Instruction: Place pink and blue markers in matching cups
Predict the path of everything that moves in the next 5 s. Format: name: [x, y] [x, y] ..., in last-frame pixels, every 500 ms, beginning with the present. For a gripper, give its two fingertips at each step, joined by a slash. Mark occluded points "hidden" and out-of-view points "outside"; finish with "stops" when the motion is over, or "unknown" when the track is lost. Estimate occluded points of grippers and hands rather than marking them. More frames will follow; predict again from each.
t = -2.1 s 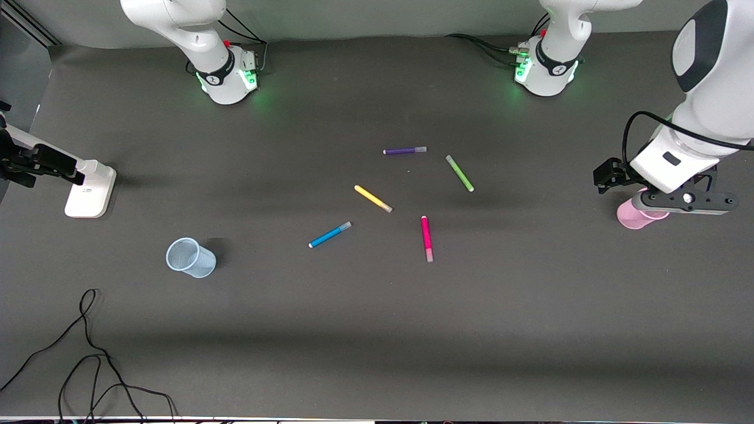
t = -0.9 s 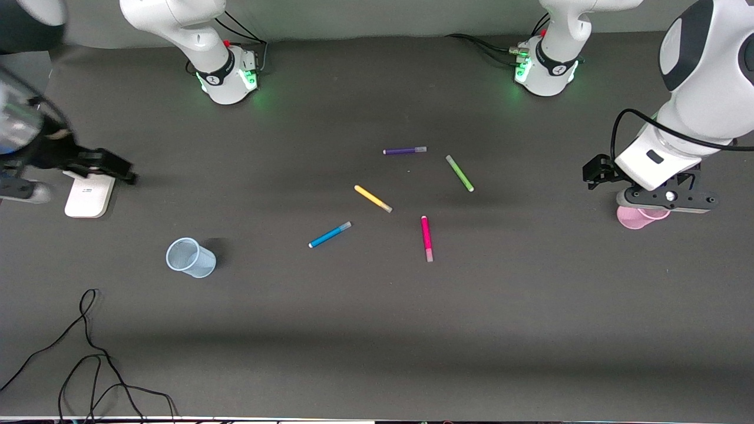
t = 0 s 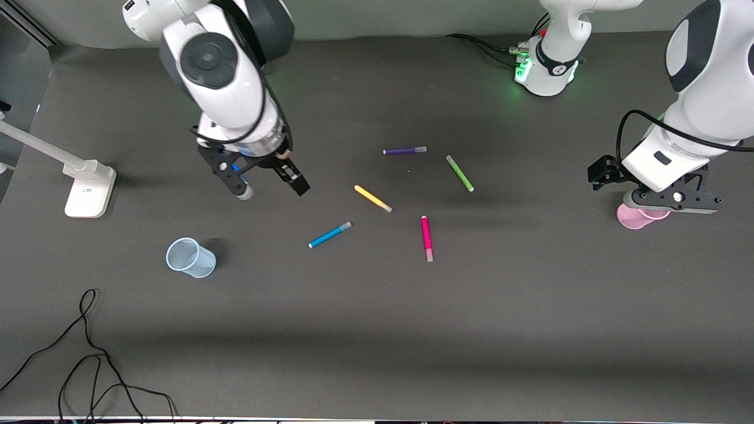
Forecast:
blue marker: [330, 234] [330, 234] [330, 234] [330, 234] [330, 234] [330, 234] [328, 234] [319, 236] [296, 241] [236, 245] [154, 243]
robot's left gripper: [596, 186]/[645, 188] [592, 185]/[641, 189] [540, 188]/[584, 189] [473, 213]/[510, 210] [442, 232]/[474, 229] [424, 235]/[452, 232] [417, 239]/[443, 236] [424, 241]/[437, 241] [436, 245]/[442, 245] [486, 215]/[492, 215] [572, 185]/[580, 188]
robot's right gripper: [274, 161]/[299, 190] [302, 170]/[323, 200] [314, 187]/[332, 215] [326, 203]/[342, 228] [327, 213]/[341, 236] [329, 218]/[341, 237] [333, 224]/[338, 232] [334, 228]/[336, 232] [305, 231]/[309, 236] [242, 229]/[248, 232] [150, 229]/[158, 229]

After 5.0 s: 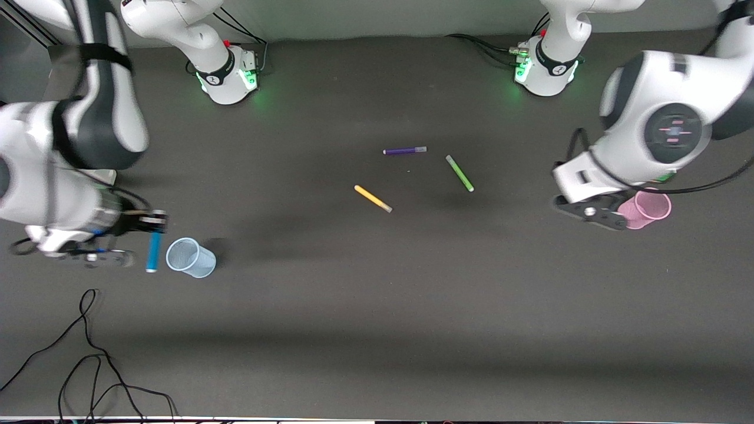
blue marker: [154, 244] [143, 234] [132, 224] [149, 229] [166, 235] [175, 237] [183, 238] [185, 245] [188, 252] stops
robot's left gripper: [568, 186]/[576, 188] [616, 201]/[622, 206] [633, 204]/[636, 210] [626, 208]/[628, 214] [635, 200]/[638, 206] [634, 195]/[636, 201] [636, 196]/[638, 202] [639, 191]/[645, 212] [667, 181]/[679, 215] [673, 156]/[700, 186] [627, 149]/[671, 165]
robot's right gripper: [155, 229]/[162, 229] [113, 217]/[120, 216] [129, 213]/[136, 212] [152, 224]/[158, 223] [163, 226]/[168, 225] [176, 225]/[181, 225] [177, 226]/[182, 226] [170, 229]/[188, 229] [147, 233]/[175, 233] [114, 223]/[152, 224] [96, 208]/[135, 212]

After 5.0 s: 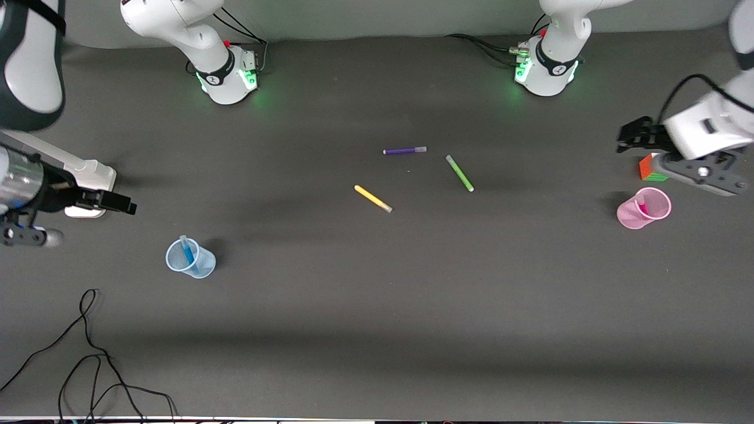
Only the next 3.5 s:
robot's left gripper: [621, 149]/[666, 165] [593, 167]/[644, 176] [590, 170]/[641, 177] [602, 173]/[653, 178] [611, 170]/[661, 175] [612, 171]/[663, 178] [611, 181]/[659, 188] [611, 182]/[659, 188]
robot's right gripper: [95, 206]/[133, 210] [70, 186]/[108, 190] [56, 180]/[98, 182] [51, 180]/[93, 181] stops

